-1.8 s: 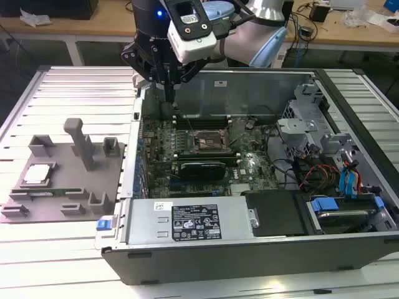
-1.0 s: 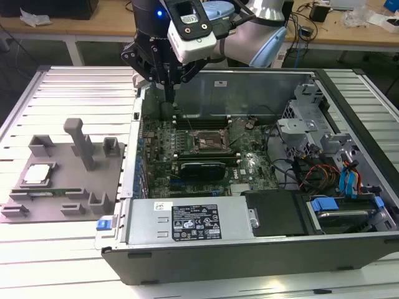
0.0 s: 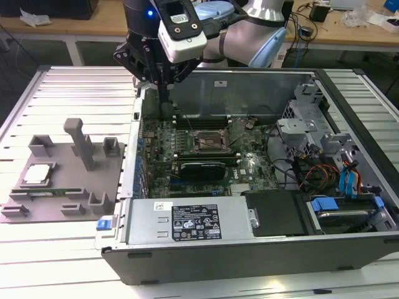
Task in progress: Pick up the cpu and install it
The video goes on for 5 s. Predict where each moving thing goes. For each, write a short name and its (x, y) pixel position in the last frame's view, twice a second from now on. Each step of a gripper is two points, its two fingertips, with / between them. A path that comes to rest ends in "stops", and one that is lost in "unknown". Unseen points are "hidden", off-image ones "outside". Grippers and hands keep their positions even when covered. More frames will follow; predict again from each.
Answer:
gripper: (163, 101)/(163, 101) (157, 101)/(157, 101) (150, 101)/(150, 101) (146, 101)/(145, 101) (141, 101)/(140, 101) (134, 101)/(134, 101) (126, 101)/(126, 101) (116, 101)/(116, 101) (106, 101)/(106, 101) (101, 101)/(100, 101) (96, 103)/(95, 103)

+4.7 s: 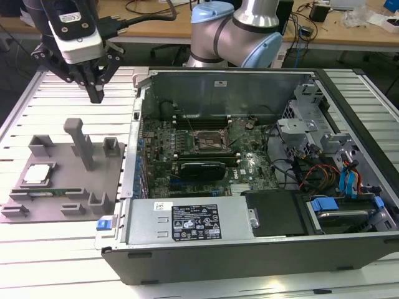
gripper: (99, 102)/(98, 102) (93, 103)/(93, 103) (88, 105)/(88, 105) (82, 108)/(81, 108) (70, 112)/(70, 112) (62, 114)/(62, 114) (55, 116)/(55, 116) (48, 118)/(48, 118) (38, 121)/(38, 121) (32, 124)/(31, 124) (28, 127)/(27, 127)

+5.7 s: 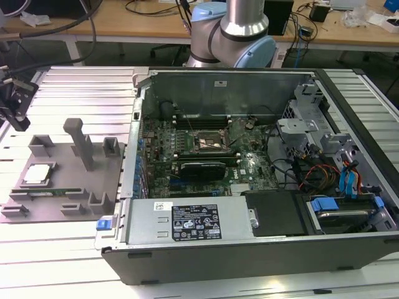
gripper: (25, 129)/(25, 129) (24, 129)/(24, 129) (24, 129)/(24, 129) (23, 130)/(23, 130) (24, 134)/(23, 134) (25, 137)/(25, 137) (27, 140)/(27, 140) (28, 144)/(28, 144) (31, 148)/(30, 148) (33, 153)/(33, 153) (36, 158)/(36, 158)

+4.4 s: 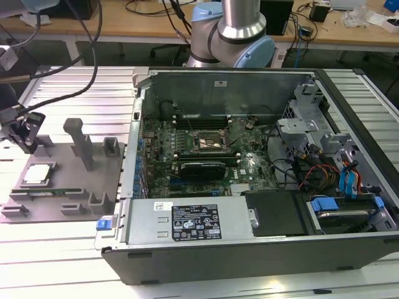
gripper: (33, 152)/(33, 152) (35, 156)/(35, 156) (38, 163)/(37, 163) (38, 167)/(37, 167) (37, 168)/(37, 168) (36, 170)/(36, 170) (36, 171)/(36, 171) (41, 171)/(31, 171) (45, 171)/(26, 170) (46, 170)/(25, 170) (48, 171)/(24, 171)

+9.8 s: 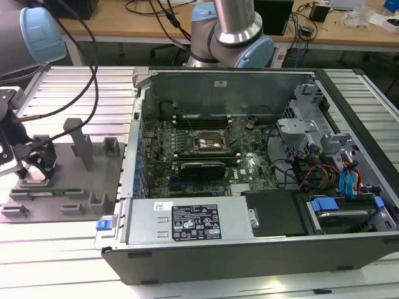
square silver CPU: (37, 173) (37, 173) (36, 173) (34, 171) (31, 168) (26, 161) (20, 154) (14, 147) (9, 139) (4, 132) (1, 127)
gripper: (50, 176)/(26, 176) (50, 176)/(27, 176) (49, 176)/(28, 176) (47, 174)/(27, 175) (44, 170)/(23, 171) (42, 166)/(20, 167) (35, 157)/(12, 157) (28, 147)/(4, 148) (23, 141)/outside (18, 133)/outside (14, 127)/outside

